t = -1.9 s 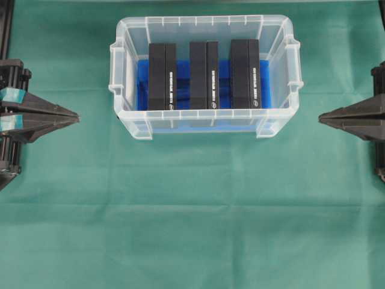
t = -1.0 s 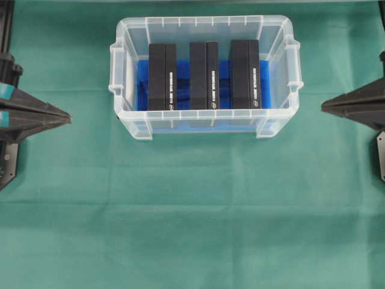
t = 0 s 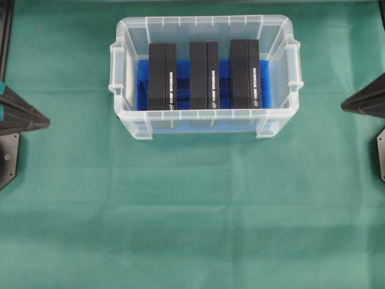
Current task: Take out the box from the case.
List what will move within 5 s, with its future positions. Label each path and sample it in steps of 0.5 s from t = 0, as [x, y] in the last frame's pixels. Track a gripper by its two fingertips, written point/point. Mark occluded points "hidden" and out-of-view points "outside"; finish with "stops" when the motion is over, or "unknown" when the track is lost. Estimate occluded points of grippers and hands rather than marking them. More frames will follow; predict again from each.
left gripper: [49, 121]/[49, 125] [24, 128]/[24, 131] [32, 128]/[27, 133] [23, 120]/[10, 126] [23, 93]/[0, 93] [13, 68]/[0, 65] [12, 65]/[0, 63] [25, 67]/[0, 64] stops
right gripper: [341, 104]/[342, 108] [361, 120]/[362, 124] [360, 117]/[367, 136] [357, 120]/[384, 117] [354, 92]/[384, 83] [351, 57]/[384, 49] [348, 53]/[384, 48] [349, 59]/[384, 56] [349, 60]/[384, 57] [349, 60]/[384, 57] [323, 58]/[379, 55]

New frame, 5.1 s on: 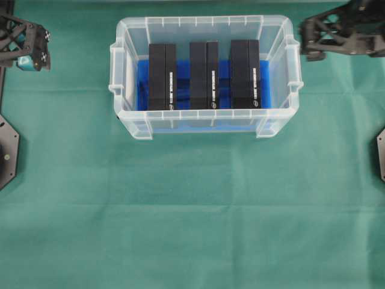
right gripper: [315, 58]/[377, 54] [262, 58]/[327, 53] [218, 63]/[280, 57] [181, 68]/[243, 61] [179, 71]/[242, 63] [178, 72]/[242, 64] [178, 72]/[242, 64] [179, 73]/[240, 66] [179, 76]/[238, 69] [179, 80]/[235, 72] [180, 84]/[233, 76]

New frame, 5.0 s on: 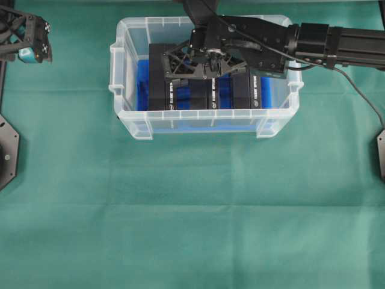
black box: [204, 81] [205, 81] [206, 81] [212, 78] [208, 67] [212, 56] [214, 52] [215, 50] [215, 50] [215, 64] [215, 97]
right gripper: [180, 84]/[233, 76] [186, 82]/[227, 76] [188, 82]/[225, 77] [191, 73]/[231, 68] [185, 54]/[230, 50] [188, 39]/[236, 35] [190, 33]/[239, 29] [191, 31]/[240, 27] [191, 31]/[240, 27] [191, 46]/[240, 42] [191, 84]/[240, 79]

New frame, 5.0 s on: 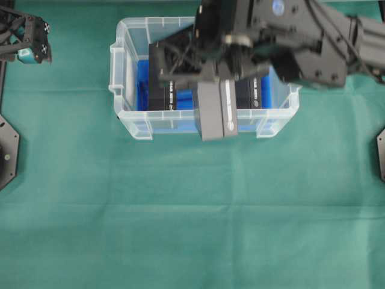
black box: [215, 98] [216, 162] [216, 193] [215, 215] [212, 224] [211, 224] [212, 221] [211, 223] [211, 222] [211, 216] [211, 216]
right gripper: [191, 85]/[240, 80] [191, 159]/[242, 154] [191, 193]/[241, 188] [191, 217]/[240, 211] [190, 226]/[236, 221] [191, 225]/[231, 221] [194, 221]/[230, 217] [193, 222]/[230, 218] [192, 222]/[230, 217] [188, 218]/[235, 214] [185, 217]/[238, 212]

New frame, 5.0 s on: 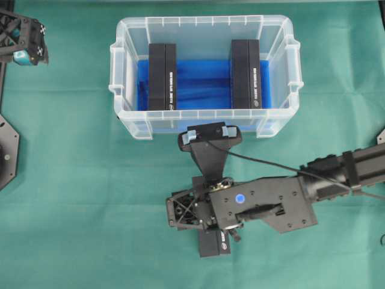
right gripper: [185, 217]/[238, 213] [182, 214]/[242, 208] [181, 207]/[249, 200] [181, 202]/[253, 195] [205, 208]/[279, 200] [273, 194]/[344, 185] [309, 169]/[363, 160] [343, 144]/[381, 136] [350, 91]/[384, 86] [350, 66]/[384, 62] [350, 63]/[384, 59]

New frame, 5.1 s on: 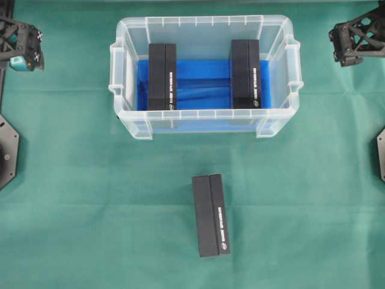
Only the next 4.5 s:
left gripper: [20, 67]/[0, 63] [62, 68]/[9, 66] [127, 62]/[55, 59] [161, 58]/[88, 54] [170, 59]/[97, 55] [179, 61]/[106, 55] [180, 68]/[109, 61] [184, 77]/[117, 70] [186, 81]/[123, 75] [183, 83]/[123, 79]
right gripper: [350, 63]/[384, 59] [348, 63]/[384, 59] [345, 63]/[384, 59] stops

